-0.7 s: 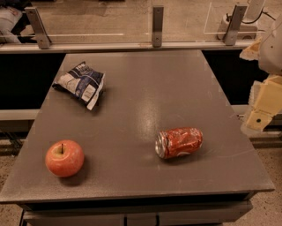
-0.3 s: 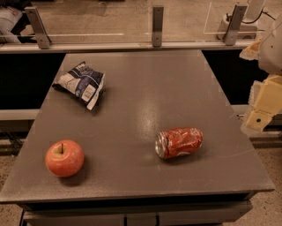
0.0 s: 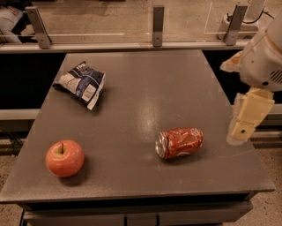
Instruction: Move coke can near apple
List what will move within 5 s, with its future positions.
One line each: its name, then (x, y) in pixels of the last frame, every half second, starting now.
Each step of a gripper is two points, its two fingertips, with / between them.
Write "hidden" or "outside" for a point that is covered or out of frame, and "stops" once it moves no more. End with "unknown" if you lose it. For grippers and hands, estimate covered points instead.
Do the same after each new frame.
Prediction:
red coke can: (179, 143) (179, 143) (179, 143) (179, 143) (178, 146) (162, 133) (146, 120) (132, 112) (121, 111) (111, 113) (108, 119)
robot gripper with yellow fingers: (234, 142)/(222, 68) (209, 163)/(189, 93) (195, 172)/(174, 110) (188, 171)/(171, 122) (183, 161)/(172, 132) (166, 148)/(157, 120) (150, 136)/(142, 108) (136, 127)/(129, 99) (125, 127)/(118, 99) (115, 128)/(107, 100) (112, 134)/(105, 106)

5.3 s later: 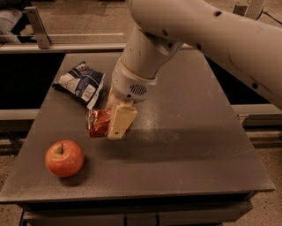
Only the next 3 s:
red coke can: (110, 122) (107, 132) (104, 142) (102, 149) stops
red apple: (65, 158) (62, 159) (59, 160) stops
robot gripper with yellow fingers: (113, 138)/(106, 110) (111, 147)/(103, 119) (109, 156)/(100, 128) (107, 163)/(98, 134) (108, 165)/(98, 136) (109, 167)/(97, 132) (113, 177)/(95, 126)

